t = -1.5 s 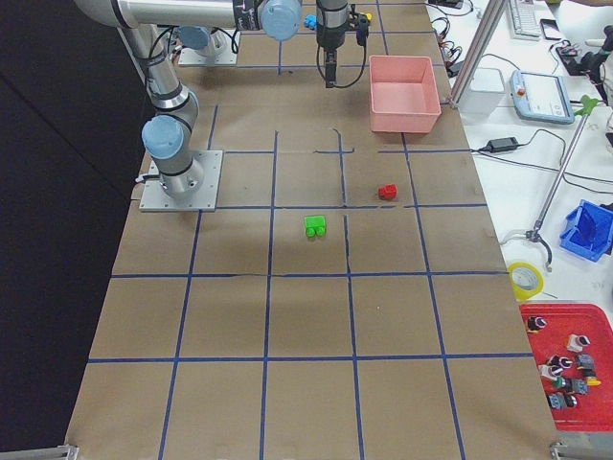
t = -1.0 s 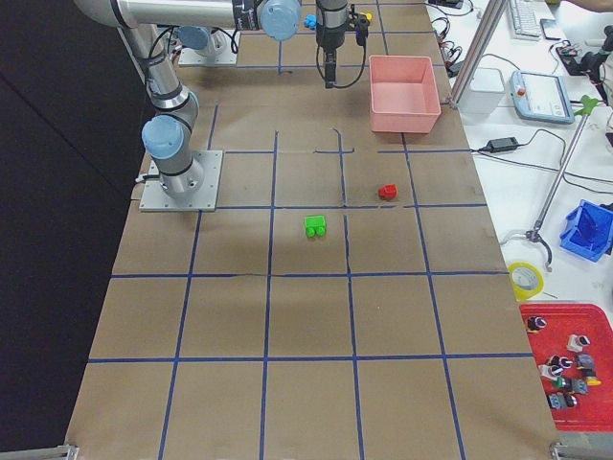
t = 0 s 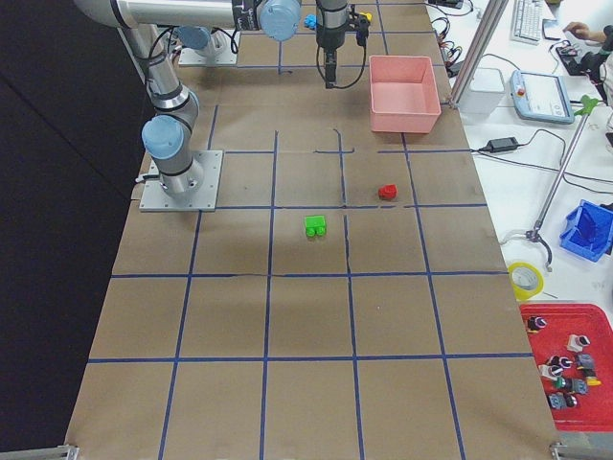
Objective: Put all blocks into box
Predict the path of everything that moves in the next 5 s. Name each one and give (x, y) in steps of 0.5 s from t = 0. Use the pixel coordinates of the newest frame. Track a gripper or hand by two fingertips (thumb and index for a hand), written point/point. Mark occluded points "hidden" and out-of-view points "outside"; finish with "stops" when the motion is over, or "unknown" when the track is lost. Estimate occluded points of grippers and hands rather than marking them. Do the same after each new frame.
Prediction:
person's hand: (572, 34)/(564, 30) (576, 43)/(570, 39) (581, 52)/(576, 48) stops
robot's left gripper: outside outside outside outside outside outside (324, 8)/(313, 15) (321, 14)/(310, 21) (325, 15)/(313, 23) (326, 18)/(315, 26) (325, 20)/(314, 28)
robot's right gripper: (329, 67)/(330, 88) (329, 72)/(329, 93) (325, 88)/(326, 111) (321, 123)/(321, 147) (310, 163)/(308, 189) (305, 177)/(302, 203) (298, 189)/(295, 214) (307, 206)/(305, 231) (310, 211)/(312, 236) (314, 204)/(318, 229) (316, 209)/(321, 233)

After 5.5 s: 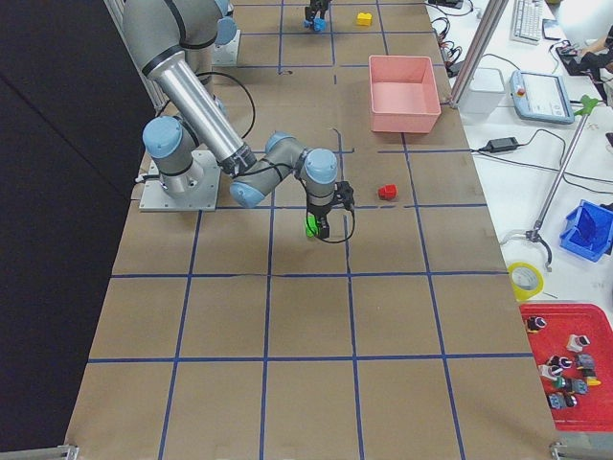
green block: (315, 226) (315, 226) (315, 226) (315, 226) (315, 226) (329, 219) (348, 209) (377, 182) (391, 148) (401, 116) (403, 91)
blue block: (314, 22) (314, 22) (318, 12) (323, 2) hidden hidden (390, 28) (385, 56) (396, 62) (405, 68) (408, 79)
robot's left gripper: (324, 22)/(314, 29) (322, 23)/(314, 29) (323, 18)/(316, 23) outside/(330, 0) outside outside/(380, 3) (395, 26)/(396, 34) (391, 56)/(392, 65) (400, 61)/(402, 70) (408, 58)/(411, 69) (409, 25)/(413, 38)
robot's right gripper: (315, 213)/(321, 237) (313, 216)/(318, 240) (311, 217)/(316, 240) (310, 218)/(315, 239) (312, 221)/(315, 237) (318, 218)/(322, 234) (343, 205)/(347, 223) (374, 174)/(375, 194) (391, 138)/(392, 157) (396, 107)/(396, 126) (396, 73)/(395, 91)

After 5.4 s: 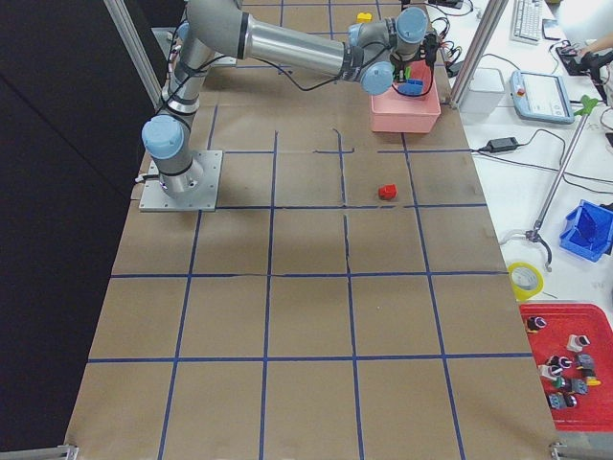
green block: (404, 72) (401, 92) (399, 106) hidden hidden hidden hidden hidden hidden hidden hidden
yellow block: (364, 18) (364, 18) (364, 18) hidden hidden (364, 18) (366, 16) (367, 14) (372, 10) (385, 3) (392, 20)
robot's left gripper: (403, 2)/(405, 14) outside outside outside/(370, 8) (370, 11)/(366, 21) (365, 15)/(362, 23) (366, 15)/(364, 20) (367, 15)/(366, 17) (371, 7)/(370, 8) outside (392, 14)/(392, 15)
robot's right gripper: (398, 63)/(398, 80) (404, 62)/(406, 80) (409, 55)/(411, 79) (412, 67)/(414, 90) (392, 114)/(394, 136) (386, 157)/(386, 179) (387, 175)/(391, 197) (391, 174)/(396, 195) (389, 177)/(393, 194) (382, 184)/(384, 194) (380, 182)/(383, 190)

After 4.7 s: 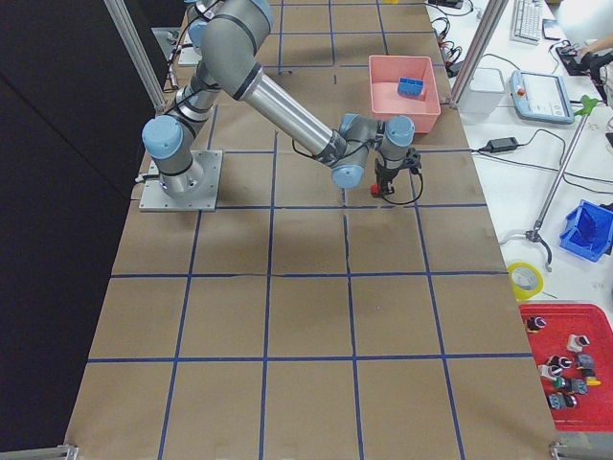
red block: (378, 190) (387, 177) (397, 159) (408, 132) (419, 104) hidden hidden hidden hidden (404, 106) (404, 106)
yellow block: (390, 0) (393, 33) (395, 56) hidden hidden hidden (379, 82) stops
robot's left gripper: outside (392, 29)/(392, 30) (392, 60)/(392, 61) (400, 55)/(402, 62) (397, 24)/(402, 35) outside/(373, 5) outside outside outside outside outside
robot's right gripper: (379, 186)/(382, 194) (383, 178)/(386, 186) (399, 160)/(401, 169) (413, 127)/(414, 136) (417, 101)/(419, 110) (413, 86)/(415, 95) (405, 82)/(408, 96) (405, 74)/(411, 93) (395, 54)/(402, 72) (351, 58)/(354, 77) (334, 66)/(336, 85)

